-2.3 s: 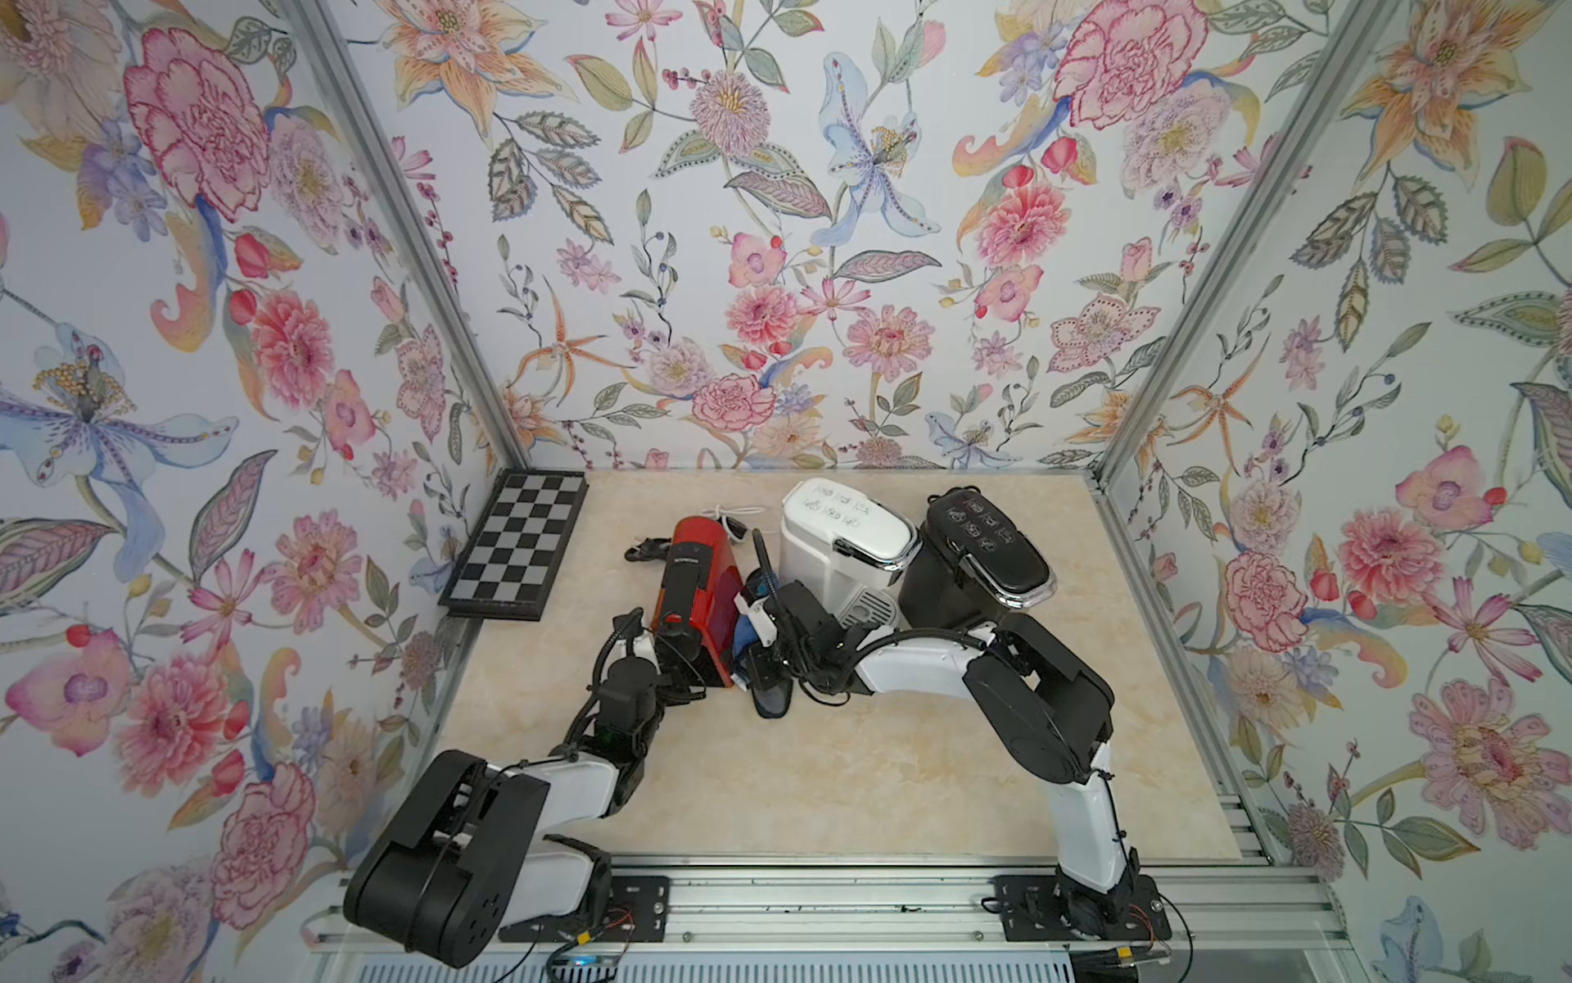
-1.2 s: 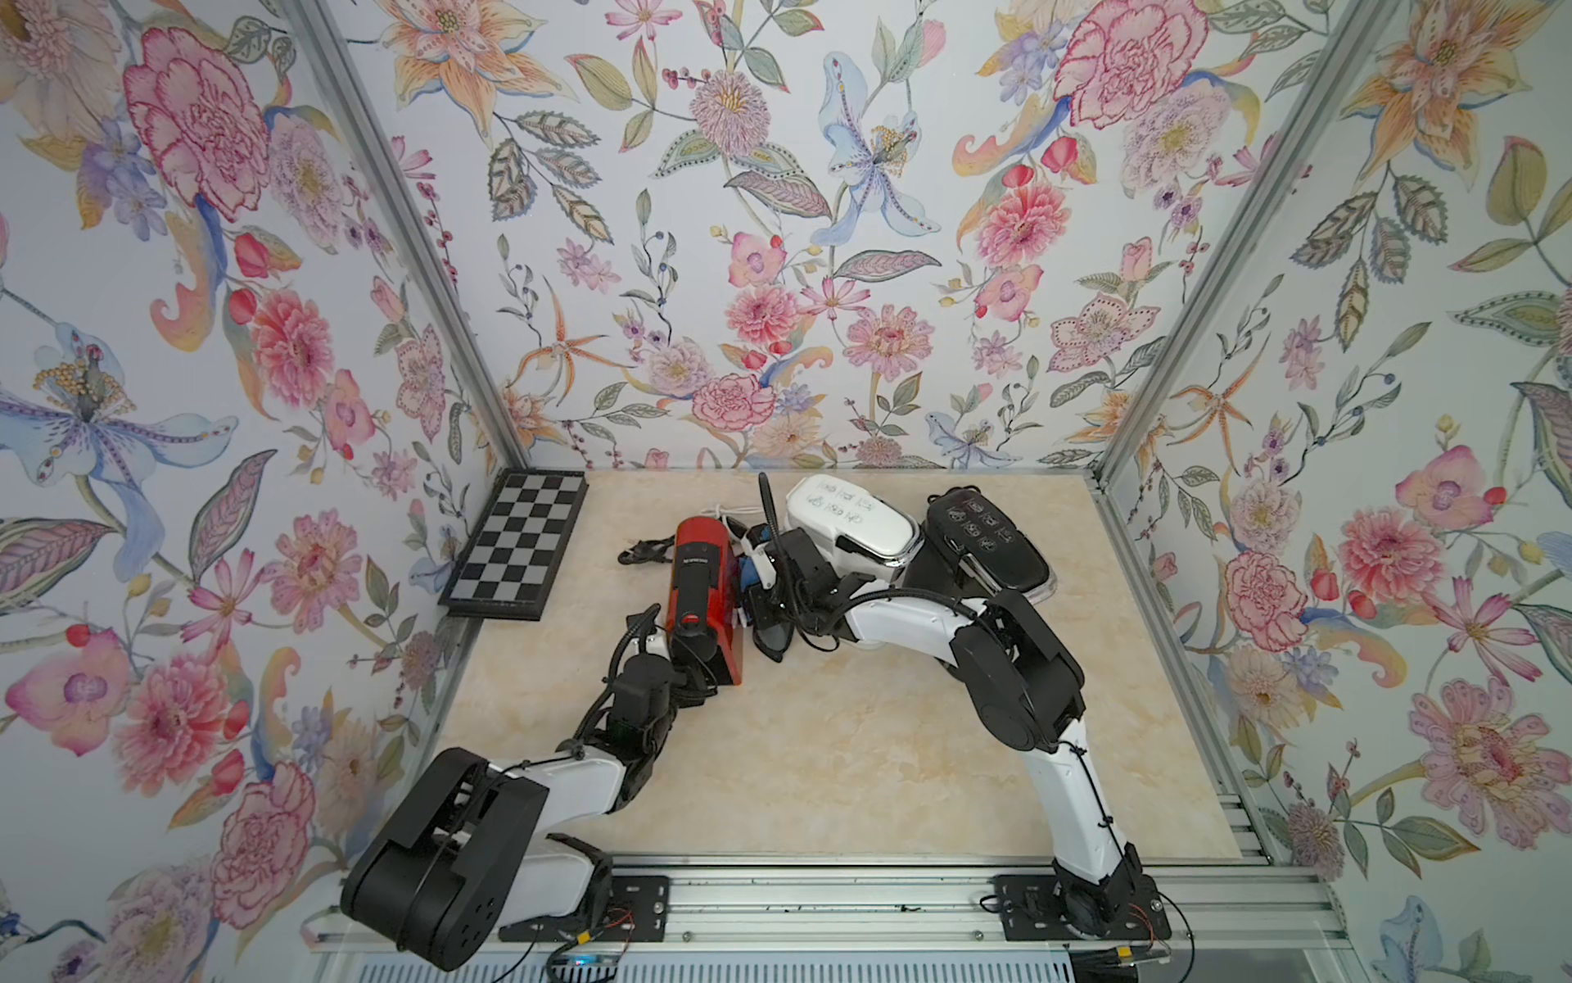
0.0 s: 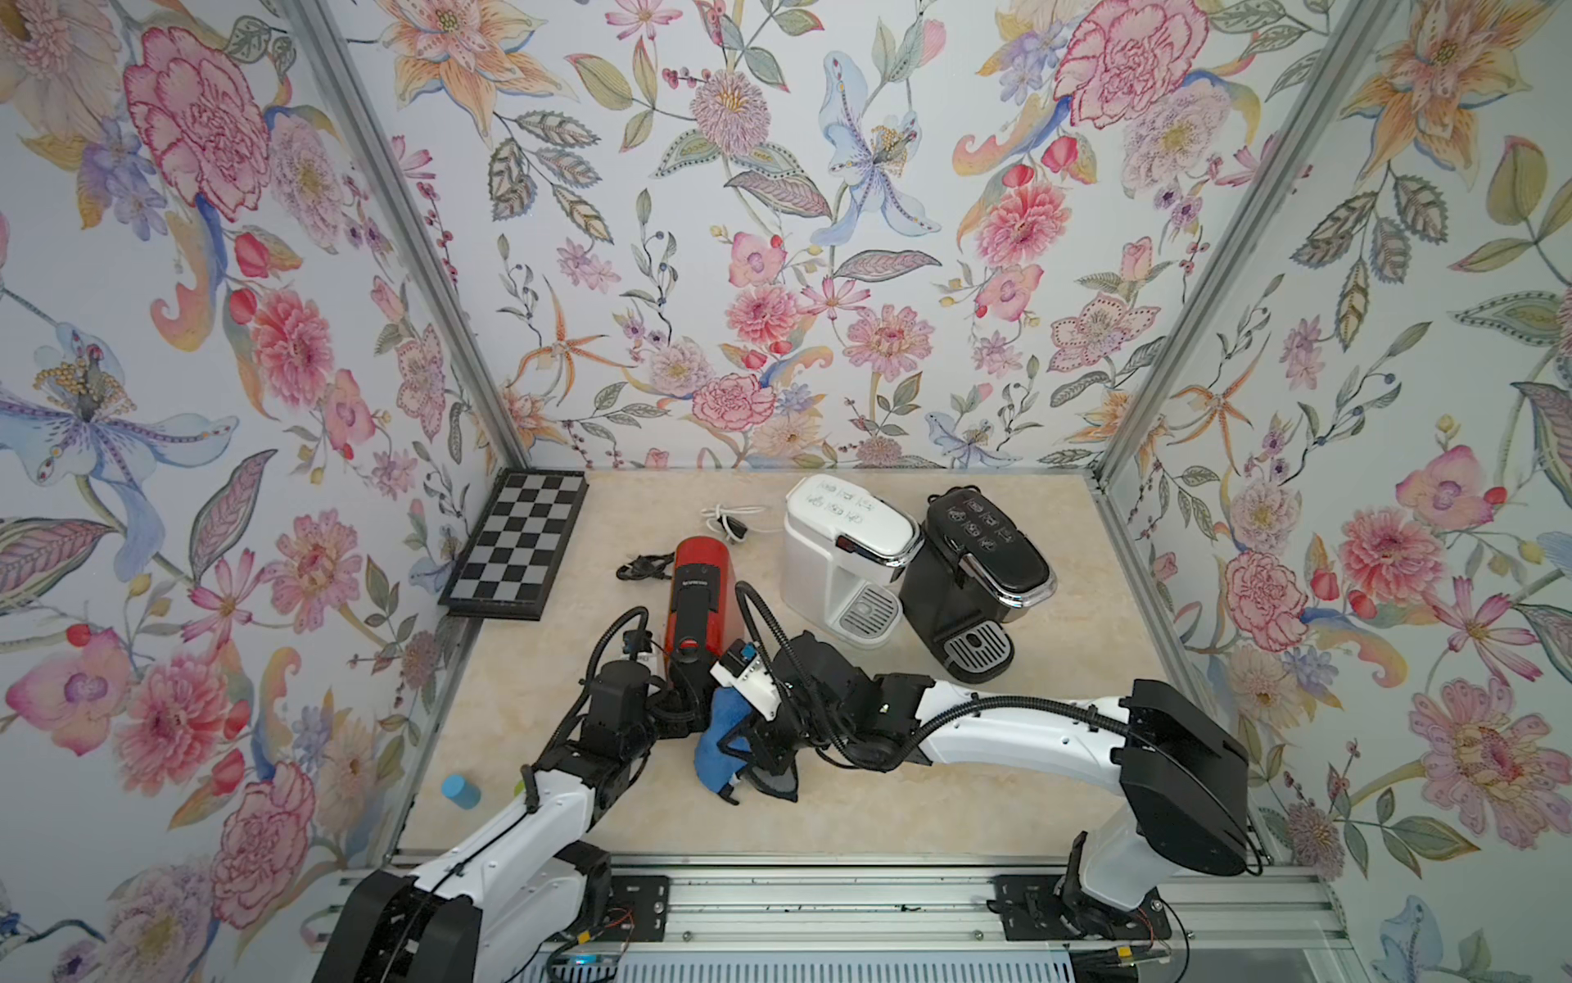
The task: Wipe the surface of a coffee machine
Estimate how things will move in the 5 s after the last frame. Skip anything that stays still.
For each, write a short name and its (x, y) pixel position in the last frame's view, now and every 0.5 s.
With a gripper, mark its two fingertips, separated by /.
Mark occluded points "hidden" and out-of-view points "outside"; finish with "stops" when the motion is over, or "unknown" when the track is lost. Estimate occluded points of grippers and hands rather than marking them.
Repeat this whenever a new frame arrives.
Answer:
red coffee machine: (697, 612) (706, 594) (709, 586) (710, 585) (710, 584) (710, 580) stops
blue and grey cloth: (742, 745) (751, 694) (748, 681) (736, 681) (731, 681) (732, 674) (740, 675) (748, 667) (750, 666) stops
robot's left gripper: (661, 691)/(711, 686) (683, 669)/(729, 667) (691, 650)/(734, 656) (636, 654)/(689, 645) (629, 658)/(683, 647) (628, 668)/(682, 656) (630, 672)/(683, 660) (639, 676)/(692, 667) (646, 657)/(699, 655) stops
robot's right gripper: (720, 746)/(730, 733) (731, 680)/(741, 674) (733, 661)/(744, 657) (712, 651)/(721, 648) (716, 646)/(725, 643) (721, 634)/(731, 632) (737, 641)/(746, 640) (743, 627)/(752, 626) stops

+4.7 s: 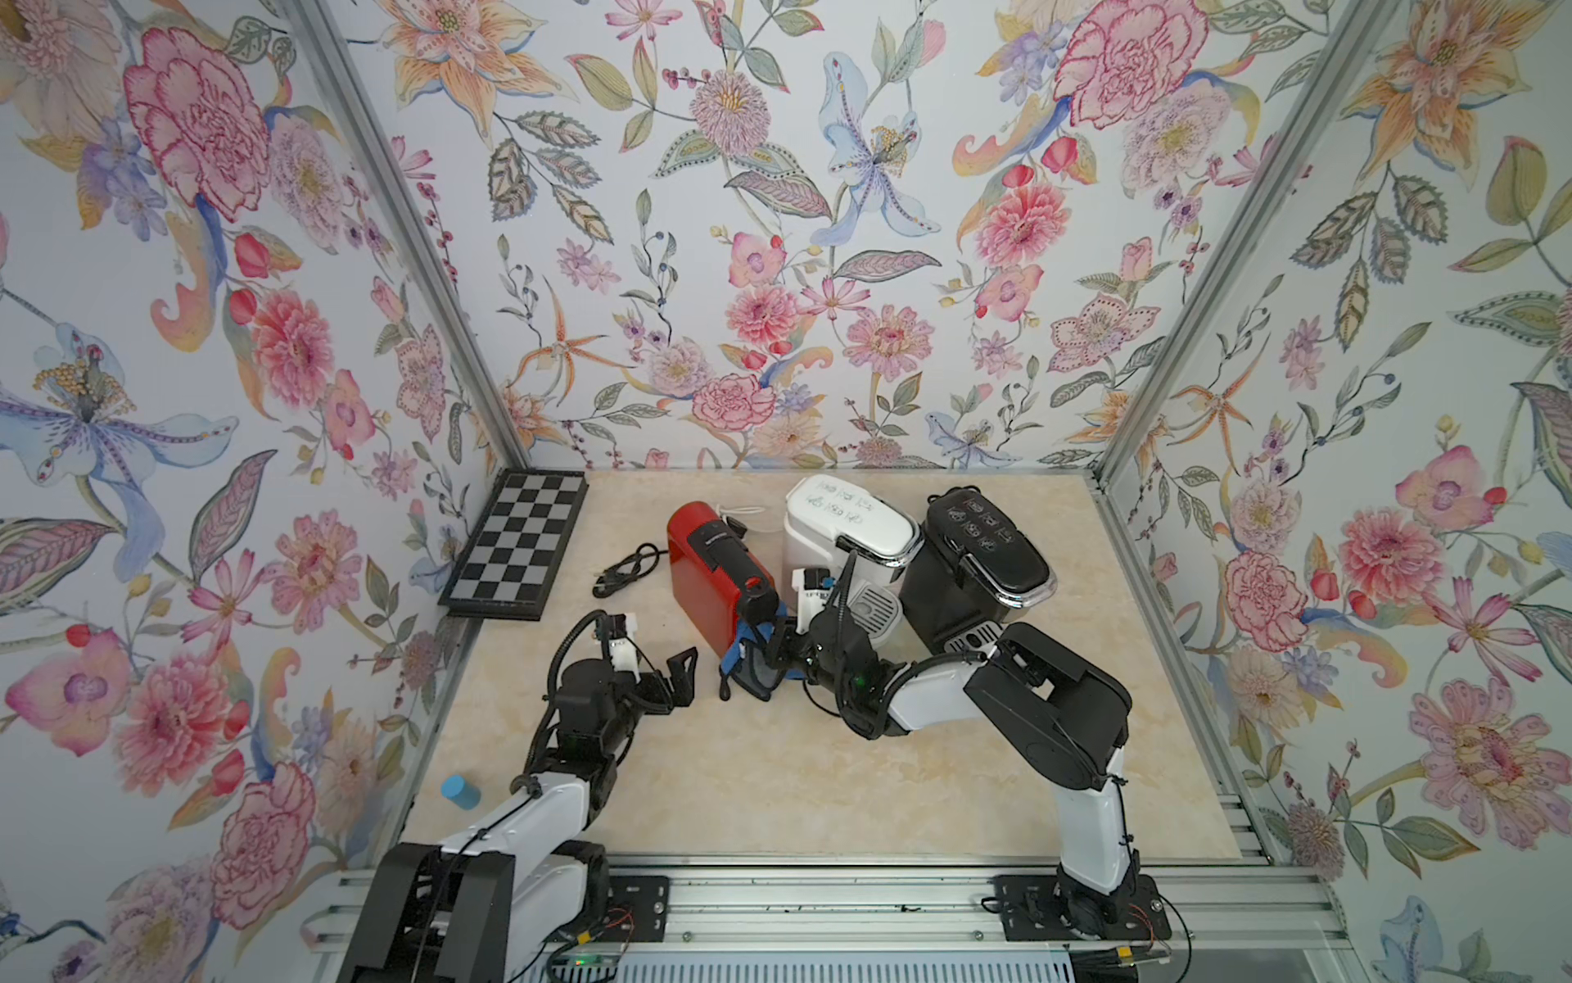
blue and grey cloth: (759, 656) (759, 658) (759, 657) (759, 657) (758, 655) (757, 652) (755, 656) (768, 657) (791, 651) (815, 651) (827, 642)
robot's left gripper: (645, 654)/(695, 652) (646, 656)/(696, 654) (646, 655)/(696, 653) (647, 655)/(697, 653) (649, 655)/(698, 654) (649, 655)/(698, 654) (650, 656)/(699, 655) (650, 656)/(699, 655) (656, 648)/(702, 655) (725, 630)/(768, 657) (813, 613)/(843, 653)
robot's right gripper: (751, 617)/(760, 618) (754, 629)/(763, 631) (747, 617)/(756, 618) (749, 622)/(758, 623) (748, 618)/(758, 619) (749, 620)/(759, 622) (748, 626)/(758, 627) (767, 635)/(777, 636) (784, 637)/(795, 634) (807, 642)/(814, 636) (826, 631)/(826, 624)

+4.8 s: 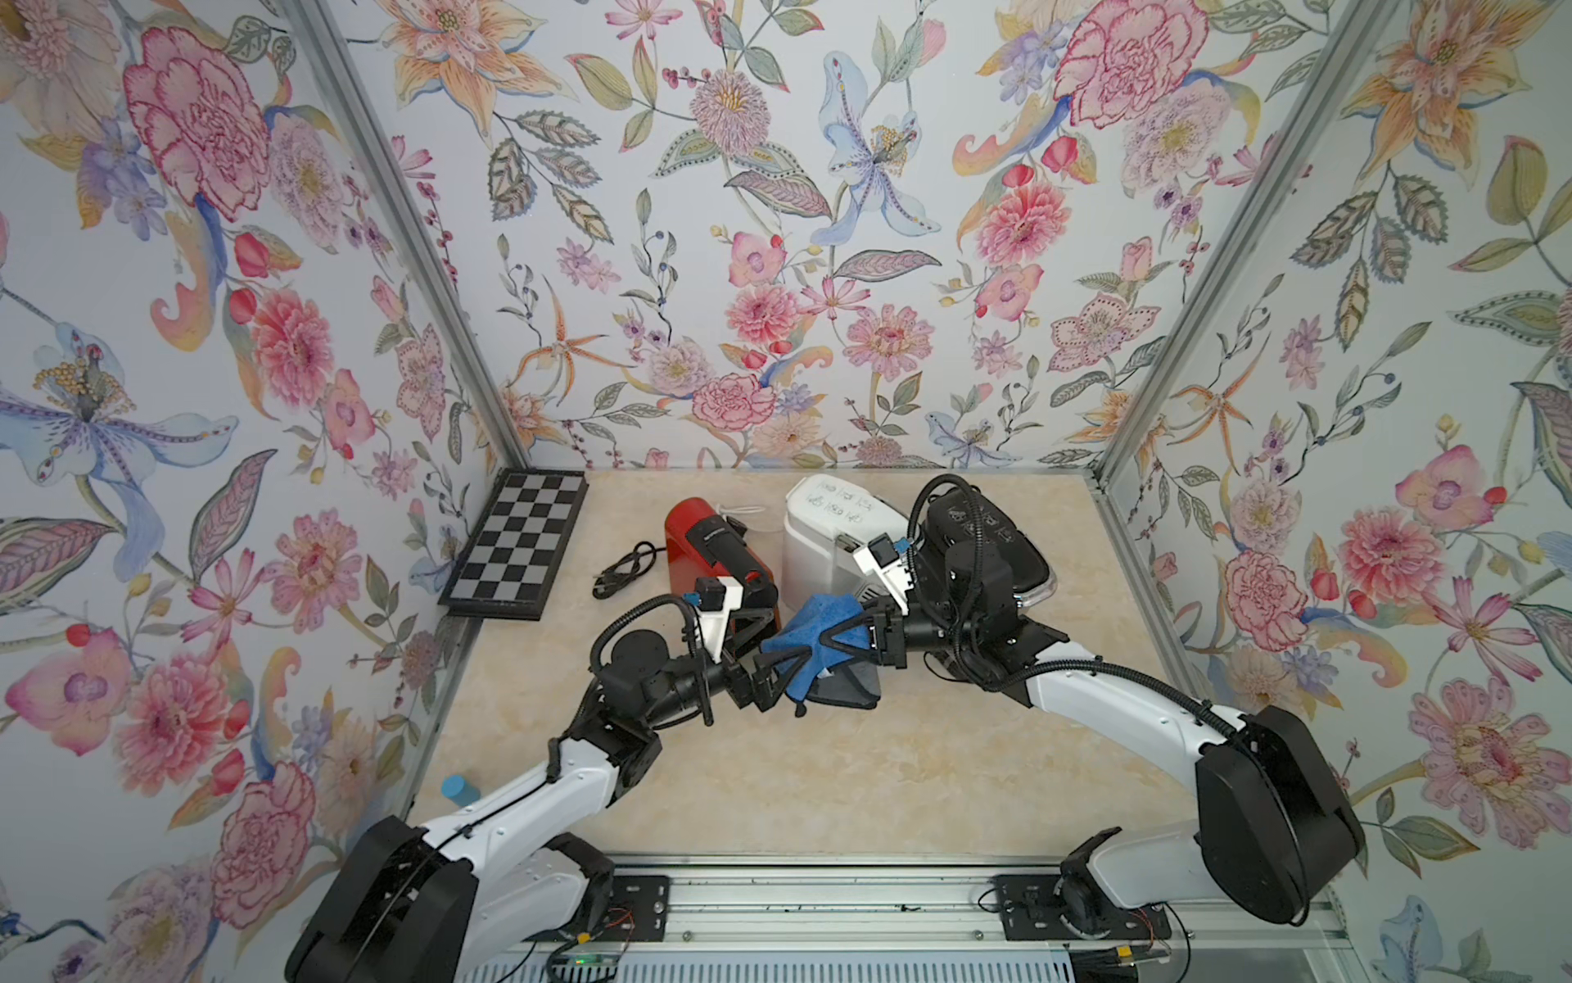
blue and grey cloth: (823, 651) (833, 629) (828, 624) (823, 619) (733, 588) (689, 557) (682, 547) (668, 545) (654, 543) (653, 555) (656, 570)
robot's left gripper: (777, 618)/(810, 652) (822, 615)/(852, 654) (837, 618)/(857, 646) (835, 625)/(837, 627) (757, 593)/(761, 594) (678, 573)/(681, 572) (675, 538)/(678, 538) (653, 527)/(657, 527) (655, 535)/(658, 536) (665, 572)/(668, 572) (664, 571)/(667, 571)
robot's right gripper: (820, 638)/(822, 631) (830, 617)/(828, 611) (816, 611)/(815, 606) (824, 600)/(826, 592) (857, 601)/(873, 592) (852, 628)/(876, 616) stops

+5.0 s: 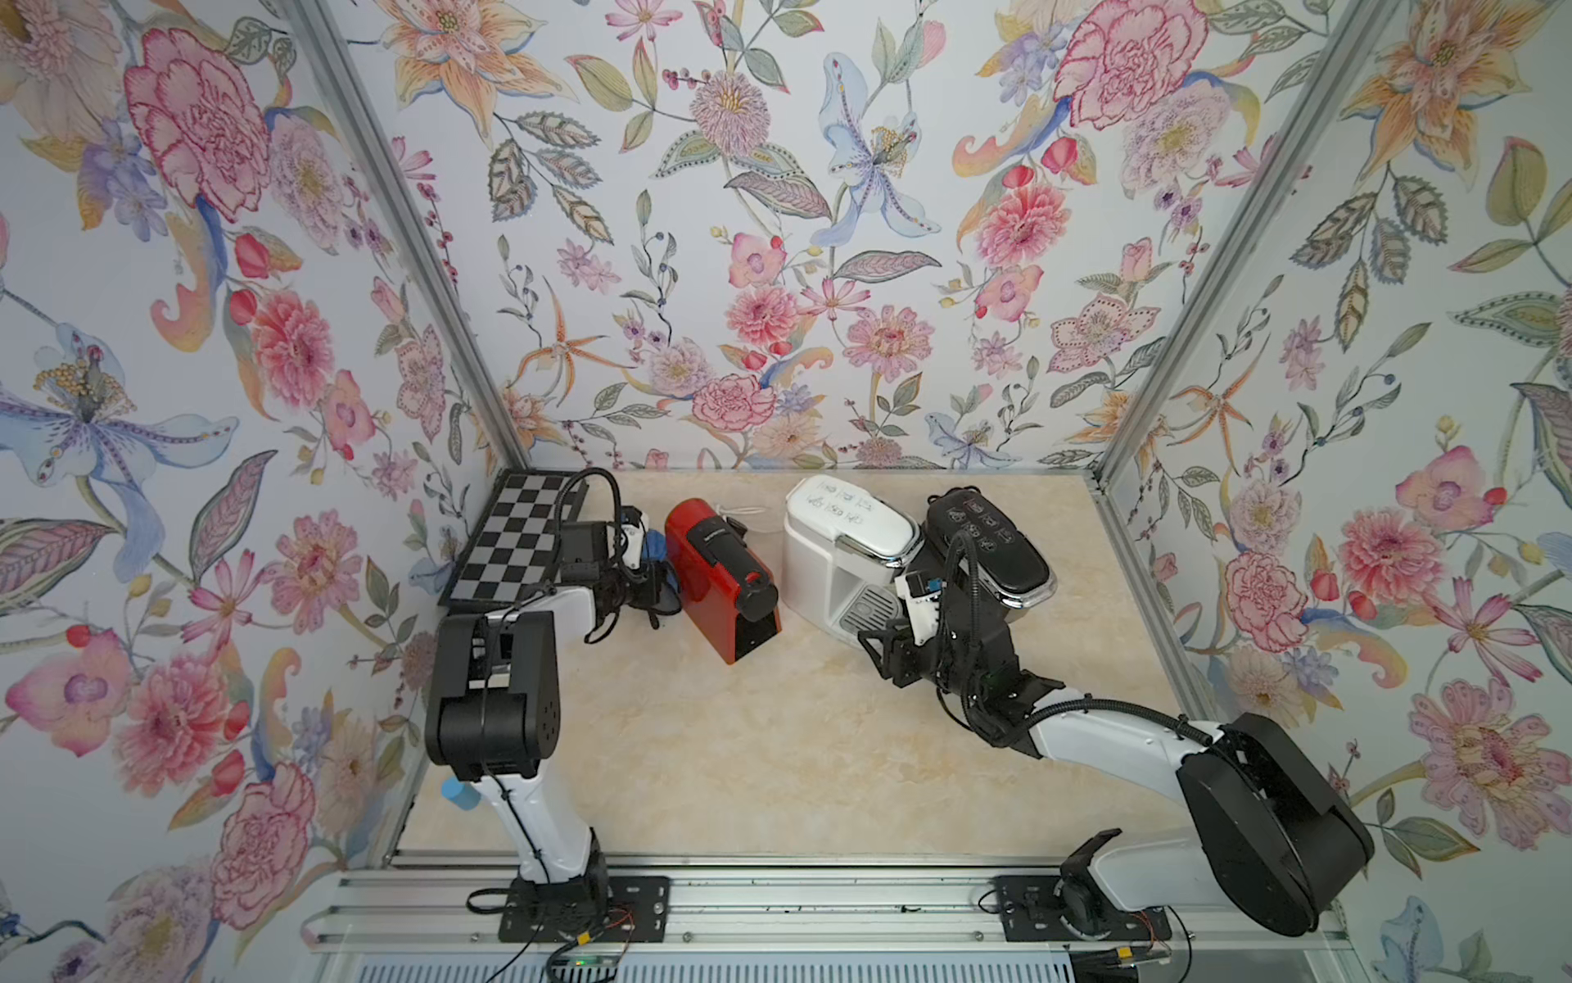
blue and grey cloth: (656, 570) (651, 538) (666, 592) (668, 538) (687, 602) (696, 618) (704, 623) (714, 626) (734, 621) (757, 629) (796, 649)
robot's left gripper: (664, 571)/(667, 571) (662, 542)/(665, 542) (675, 597)/(677, 597) (676, 542)/(679, 542) (693, 596)/(696, 596) (700, 622)/(702, 622) (705, 575)/(708, 575) (712, 636)/(716, 636) (724, 609)/(727, 609) (757, 621)/(760, 621) (794, 638)/(797, 639)

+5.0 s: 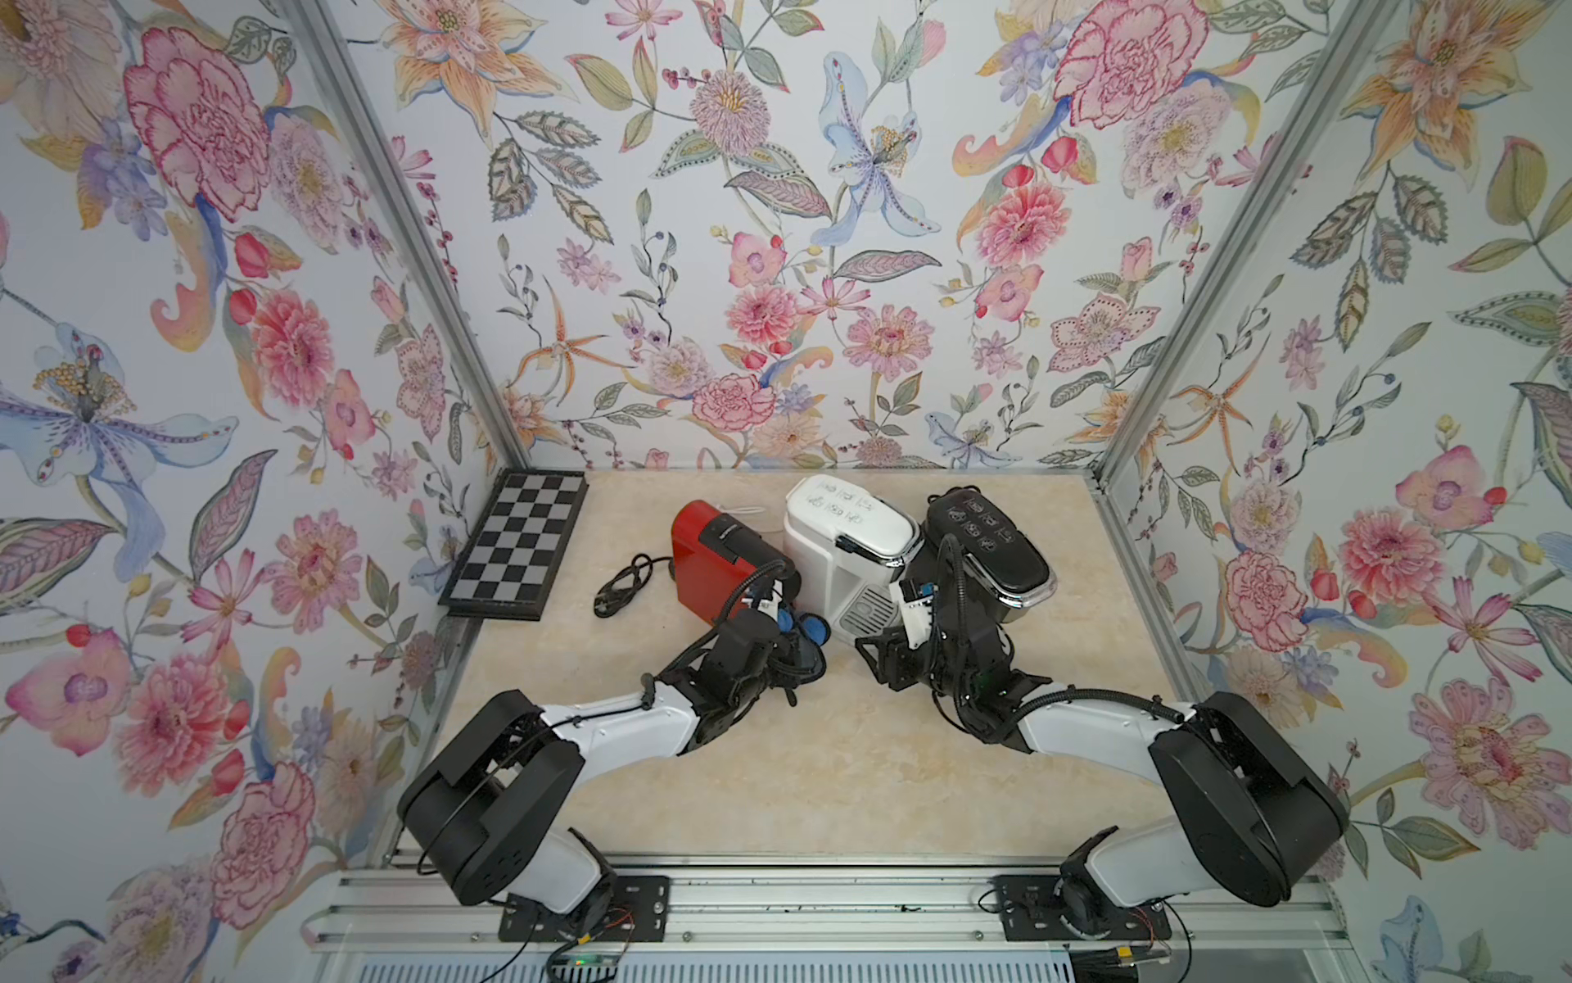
blue and grey cloth: (796, 649) (791, 654) (769, 655) (777, 655) (789, 648) (732, 634) (665, 581) (623, 510) (646, 490) (654, 524) (652, 548)
robot's left gripper: (794, 638)/(797, 639) (782, 644)/(785, 644) (711, 637)/(714, 636) (780, 658)/(783, 658) (802, 629)/(805, 629) (723, 641)/(726, 640) (621, 597)/(625, 596) (621, 504)/(624, 503) (656, 478)/(658, 478) (676, 532)/(678, 532) (677, 540)/(679, 540)

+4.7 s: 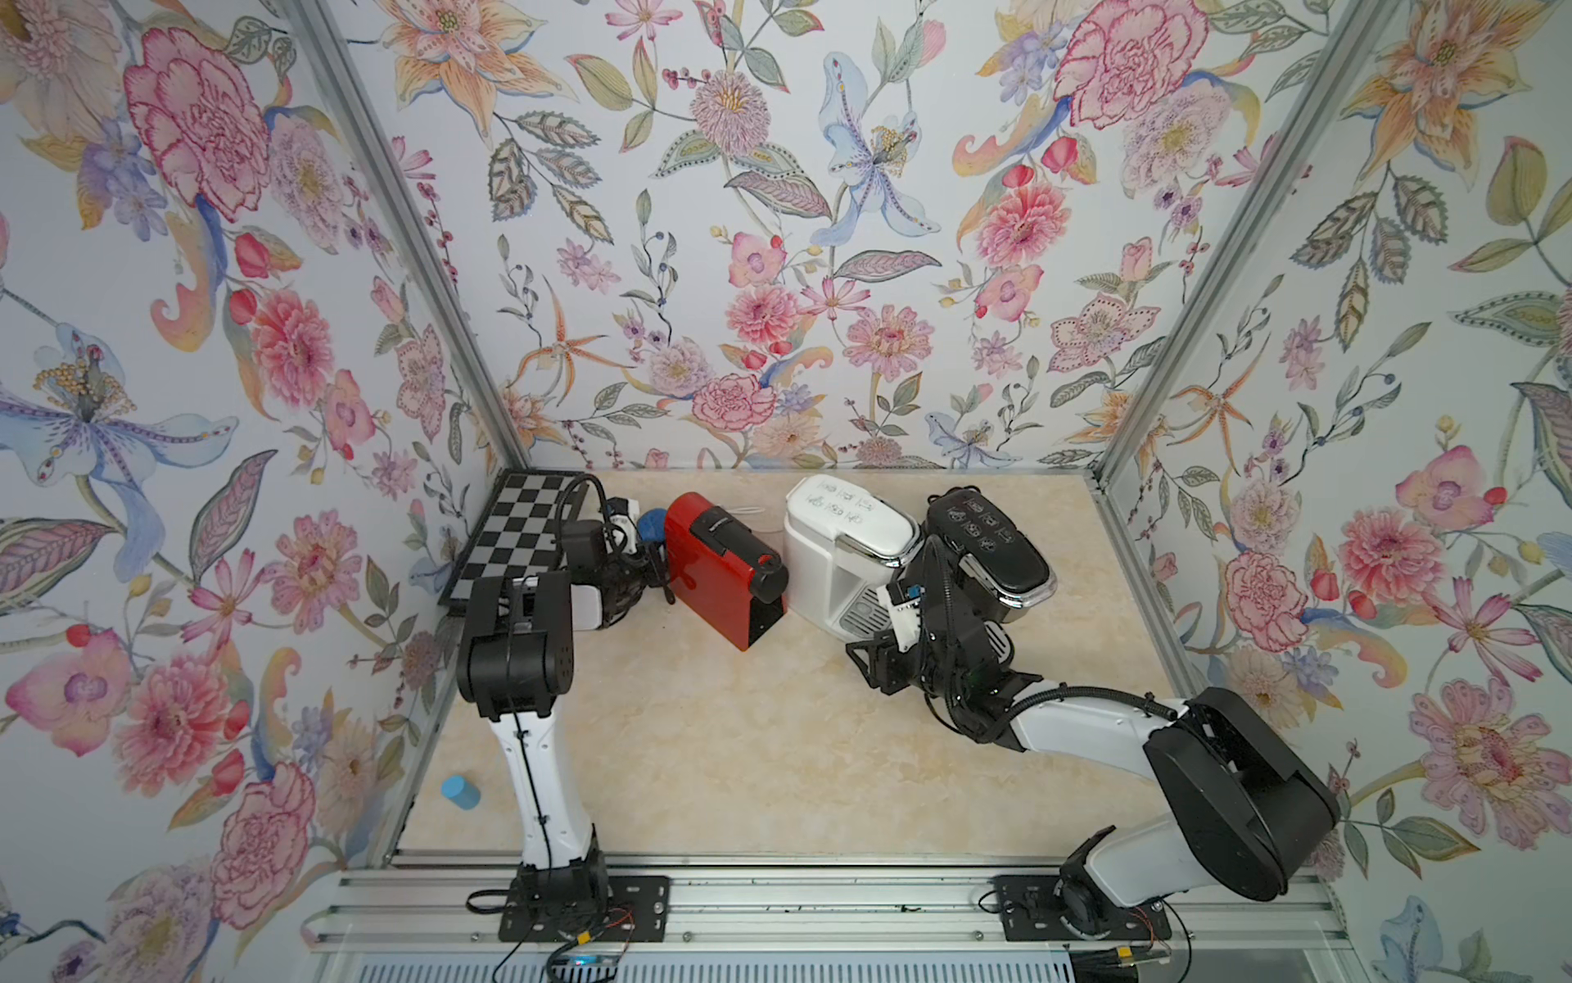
blue and grey cloth: (651, 546) (653, 550) (655, 555) (658, 542) (666, 499) (665, 514) (665, 539) (688, 489) (725, 515) (754, 546) (739, 614)
robot's left gripper: (677, 547)/(679, 547) (677, 511)/(679, 511) (681, 549)/(684, 549) (683, 547)/(685, 546) (683, 496)/(686, 496) (684, 533)/(686, 533) (683, 550)/(684, 550) (705, 494)/(708, 494) (733, 528)/(736, 529) (759, 558)/(762, 559) (748, 625)/(750, 626)

